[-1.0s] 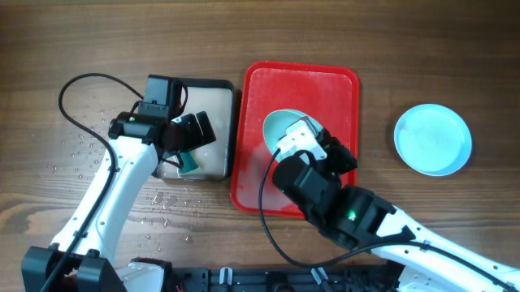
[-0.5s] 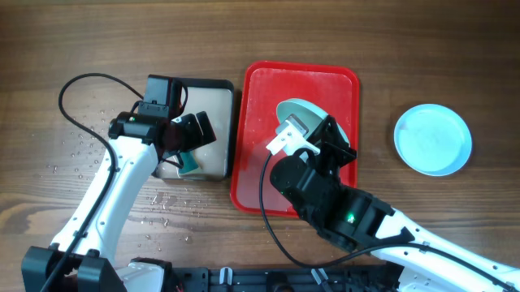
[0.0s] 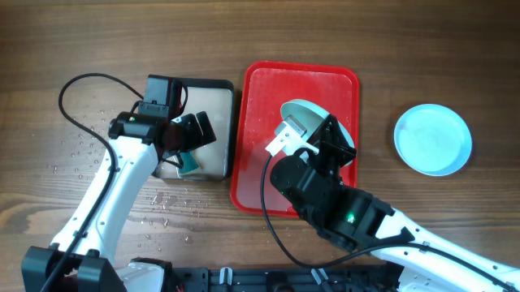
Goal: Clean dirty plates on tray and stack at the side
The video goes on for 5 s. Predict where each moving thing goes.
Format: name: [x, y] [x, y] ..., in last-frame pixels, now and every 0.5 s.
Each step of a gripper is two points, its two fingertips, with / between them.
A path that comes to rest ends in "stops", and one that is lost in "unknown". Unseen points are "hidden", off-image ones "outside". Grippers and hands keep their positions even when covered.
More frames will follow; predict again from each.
light green plate: [318, 134] [331, 137] [407, 109] [433, 139] stops
robot's left gripper: [172, 146]/[209, 132] [172, 146]/[209, 132] [173, 146]/[209, 132] [173, 146]/[209, 132] [173, 146]/[209, 132] [173, 146]/[209, 132] [173, 146]/[209, 132] [173, 146]/[210, 132] [154, 142]/[192, 138] [148, 157]/[187, 155] [148, 157]/[187, 155]
robot's right gripper: [331, 117]/[331, 117] [352, 119]/[352, 119] [440, 130]/[441, 130] [423, 133]/[437, 153] [365, 151]/[388, 159] [360, 154]/[399, 143] [362, 152]/[404, 145] stops

